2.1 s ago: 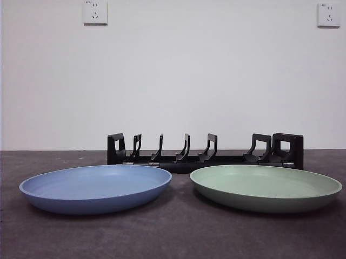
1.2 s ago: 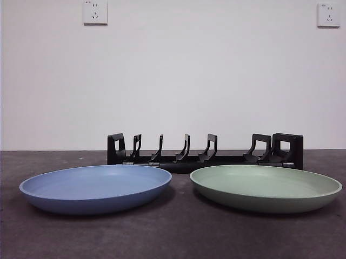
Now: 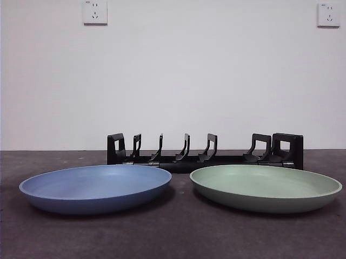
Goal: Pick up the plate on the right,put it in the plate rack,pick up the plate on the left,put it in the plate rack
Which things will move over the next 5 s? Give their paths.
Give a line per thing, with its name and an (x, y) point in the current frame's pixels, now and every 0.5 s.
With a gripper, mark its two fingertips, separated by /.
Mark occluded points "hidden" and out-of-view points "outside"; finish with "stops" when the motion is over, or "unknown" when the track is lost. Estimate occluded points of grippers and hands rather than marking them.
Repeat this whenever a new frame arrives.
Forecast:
green plate: (265, 188) (265, 188) (265, 188) (265, 188) (263, 188) (251, 179) (255, 82) (248, 47) (242, 39) (242, 35) (239, 34)
left gripper: outside (10, 11)/(17, 0) (32, 14)/(41, 0) (38, 11)/(47, 0) (41, 15)/(50, 0) (55, 6)/(66, 0) (87, 2)/(99, 0) (136, 11)/(150, 0) (165, 65)/(183, 9) (182, 56)/(192, 11) (185, 45)/(186, 27)
right gripper: outside (331, 56)/(345, 67) (304, 140)/(345, 152) (299, 169)/(345, 180) (308, 189)/(331, 191) (302, 171)/(312, 172) (303, 75)/(314, 75) (300, 38)/(310, 41) (296, 31)/(307, 34) (295, 28)/(306, 30) (292, 25)/(303, 28)

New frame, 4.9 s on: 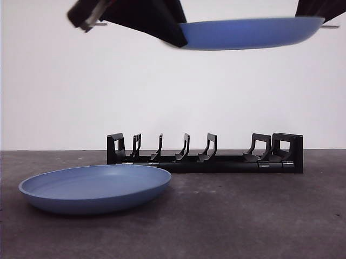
green plate: (240, 33) (236, 34) (213, 40) (194, 20) (167, 32) (162, 75) (156, 107) (154, 122) stops
left gripper: (185, 44)/(185, 26) (187, 50)/(187, 31) (184, 56)/(181, 37) outside outside (174, 56)/(169, 50) (168, 89)/(164, 84) (162, 108)/(164, 103) (148, 88)/(161, 82) (132, 39)/(145, 31) outside
right gripper: (293, 26)/(304, 29) (289, 23)/(300, 26) (258, 11)/(288, 37) outside outside outside outside outside outside outside (159, 128)/(196, 143)

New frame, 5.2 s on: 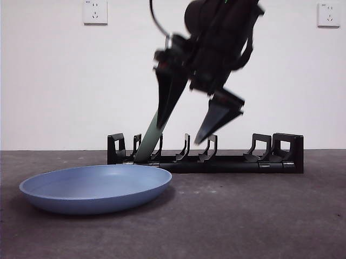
blue plate: (96, 189) (96, 189) (94, 190) (142, 133) (220, 43) (222, 38) (214, 41) (234, 21) (221, 49) (214, 84) (209, 113)
left gripper: outside outside outside outside (149, 69)/(175, 32) (177, 52)/(180, 31) (178, 54)/(180, 33) outside (237, 20)/(233, 15) (232, 67)/(228, 62) (227, 98)/(223, 93)
right gripper: (159, 128)/(196, 143) (145, 169)/(182, 178) (151, 177)/(169, 180) (203, 122)/(211, 123) (273, 36)/(282, 39) (275, 29)/(284, 34) (266, 30)/(283, 46) outside outside outside outside

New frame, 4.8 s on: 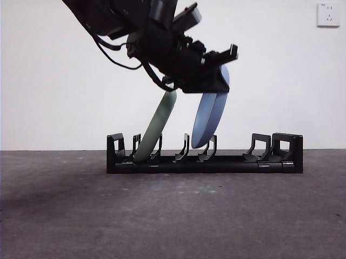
blue plate: (211, 106) (207, 121) (210, 123) stops
left gripper: (229, 90)/(225, 85) (225, 108)/(222, 103) (219, 109)/(229, 107) (219, 81)/(235, 75) (169, 3)/(183, 0) outside outside outside outside outside outside

